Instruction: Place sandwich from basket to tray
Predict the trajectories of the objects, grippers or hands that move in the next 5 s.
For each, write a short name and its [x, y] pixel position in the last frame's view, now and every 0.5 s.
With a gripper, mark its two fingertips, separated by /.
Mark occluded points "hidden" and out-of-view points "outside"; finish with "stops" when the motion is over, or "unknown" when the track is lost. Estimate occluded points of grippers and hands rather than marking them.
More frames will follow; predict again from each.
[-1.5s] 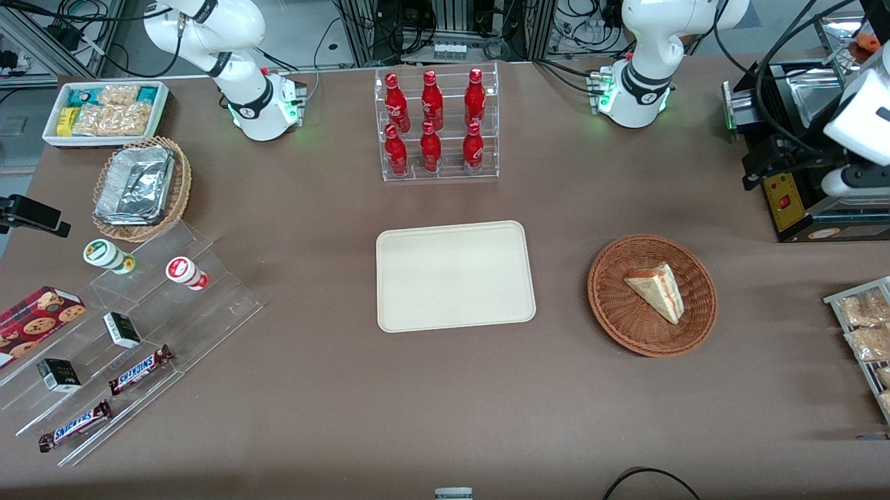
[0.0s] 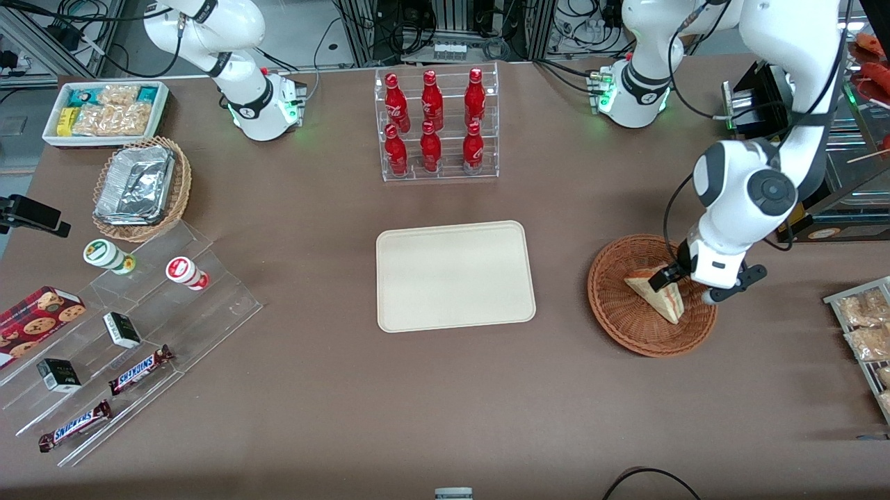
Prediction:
triangular sandwich: [658, 290] [658, 292] [651, 295] [601, 289] [502, 284] [464, 274] stops
gripper: [655, 288]/[687, 270] [648, 291]/[673, 273] [660, 287]/[670, 280] [587, 272]/[594, 269] [488, 264]/[495, 263] [461, 262]/[467, 261] [458, 262]/[468, 262] [451, 262]/[489, 257] [580, 242]/[630, 226] [722, 192]/[782, 183] [756, 168]/[818, 166]

